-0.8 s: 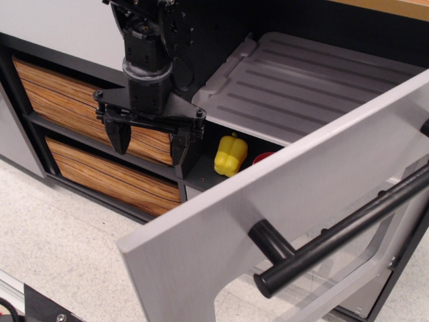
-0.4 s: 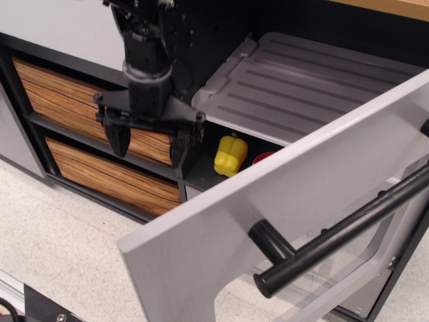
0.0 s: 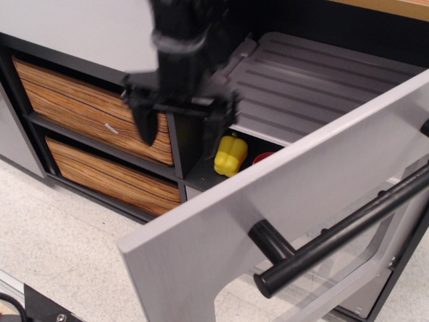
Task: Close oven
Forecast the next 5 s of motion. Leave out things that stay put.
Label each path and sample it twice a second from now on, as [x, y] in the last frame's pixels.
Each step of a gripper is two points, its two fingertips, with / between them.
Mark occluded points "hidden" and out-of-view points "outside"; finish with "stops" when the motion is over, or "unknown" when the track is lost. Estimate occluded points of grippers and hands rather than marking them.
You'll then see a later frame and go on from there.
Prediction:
gray oven door with window and black handle: [288, 240] [288, 240] [288, 240] [288, 240] [278, 220] [265, 195] [267, 155] [276, 128] [286, 121] [292, 119] [294, 118]
black robot gripper: [149, 144]/[208, 156] [188, 108]/[265, 113] [248, 102]/[346, 95] [333, 148]/[417, 123] [317, 164]/[392, 138] [273, 166]/[346, 143] [239, 159]/[313, 142] [221, 166]/[287, 157] [197, 159]/[256, 150] [180, 148]/[235, 137] [175, 141]/[227, 130]

